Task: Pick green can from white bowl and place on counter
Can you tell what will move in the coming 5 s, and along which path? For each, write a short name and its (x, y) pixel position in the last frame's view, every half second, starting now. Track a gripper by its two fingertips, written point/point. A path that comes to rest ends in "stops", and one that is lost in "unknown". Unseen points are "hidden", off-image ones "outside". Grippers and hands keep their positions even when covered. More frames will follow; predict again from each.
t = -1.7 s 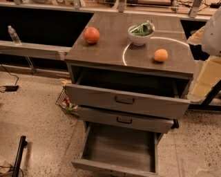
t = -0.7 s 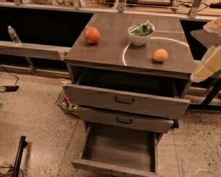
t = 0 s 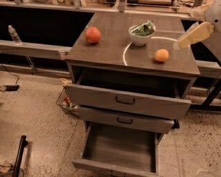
robot gripper: (175, 47)/(191, 13) (162, 34)/(181, 10) (157, 30)/(176, 12) (156, 29)/(174, 15) (154, 30)/(170, 18) (151, 31)/(166, 21) (147, 33)/(161, 23) (144, 33)/(156, 23) (142, 33)/(154, 23) stops

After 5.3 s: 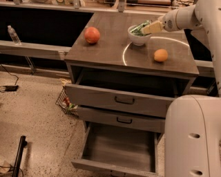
green can: (142, 29) (141, 29) (139, 28) (137, 27) (135, 26) (134, 24) (134, 16) (151, 10) (166, 7) (167, 14) (164, 21)
white bowl: (141, 35) (140, 35) (138, 33) (136, 33) (134, 33) stops
robot gripper: (142, 31)/(152, 22) (141, 32)/(151, 23) (140, 32)/(148, 23) (138, 32)/(145, 24) (136, 31)/(142, 23) (135, 28)/(140, 20) (136, 21)/(140, 13) (151, 14)/(154, 7) (166, 10)/(169, 4) (166, 17)/(169, 11) (163, 24)/(166, 18)

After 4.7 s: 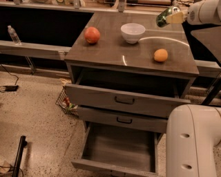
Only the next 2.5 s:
green can: (168, 17) (162, 24) (158, 30) (157, 34) (157, 39) (157, 42)
robot gripper: (166, 20)/(169, 13) (161, 27)/(164, 20) (158, 33)/(161, 27) (156, 38)/(159, 31) (152, 41)/(159, 34) (148, 44)/(160, 36)

